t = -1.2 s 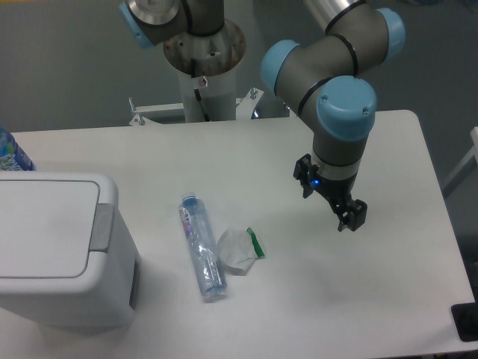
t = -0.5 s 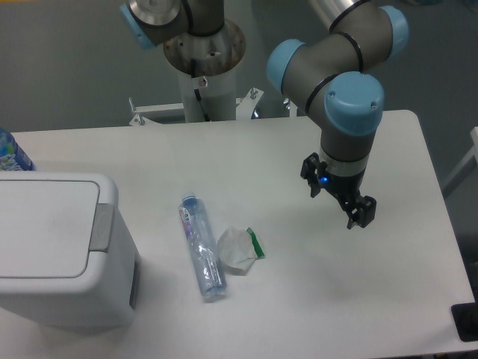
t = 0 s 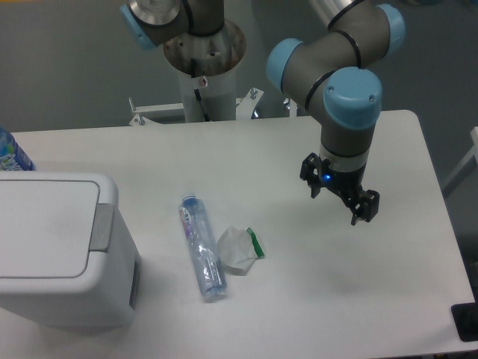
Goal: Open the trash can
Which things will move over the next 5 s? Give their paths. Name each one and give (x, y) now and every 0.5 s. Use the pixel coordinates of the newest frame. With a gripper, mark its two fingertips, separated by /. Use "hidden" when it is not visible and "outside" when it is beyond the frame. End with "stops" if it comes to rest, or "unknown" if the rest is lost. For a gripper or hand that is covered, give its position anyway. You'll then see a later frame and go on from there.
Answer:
gripper: (359, 219)/(323, 194) (351, 226)/(309, 209) (328, 241)/(282, 232) (305, 247)/(260, 239) (272, 259)/(223, 253) (271, 248)/(220, 245) (222, 220)/(167, 209) (205, 221)/(149, 211) (193, 239)/(135, 229) (183, 240)/(127, 230) (183, 242)/(127, 233)

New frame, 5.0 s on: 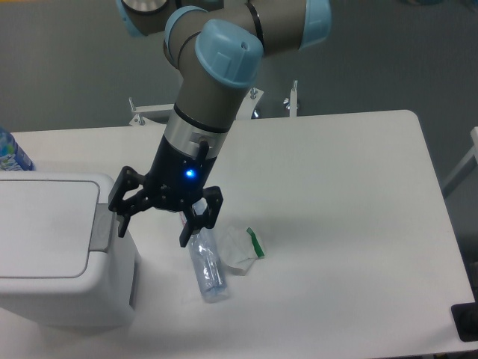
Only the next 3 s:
gripper: (183, 242)/(127, 233) (180, 244)/(125, 235) (169, 241)/(115, 232) (168, 241)/(113, 232) (169, 242)/(111, 232) (262, 248)/(208, 238) (332, 243)/(282, 232)

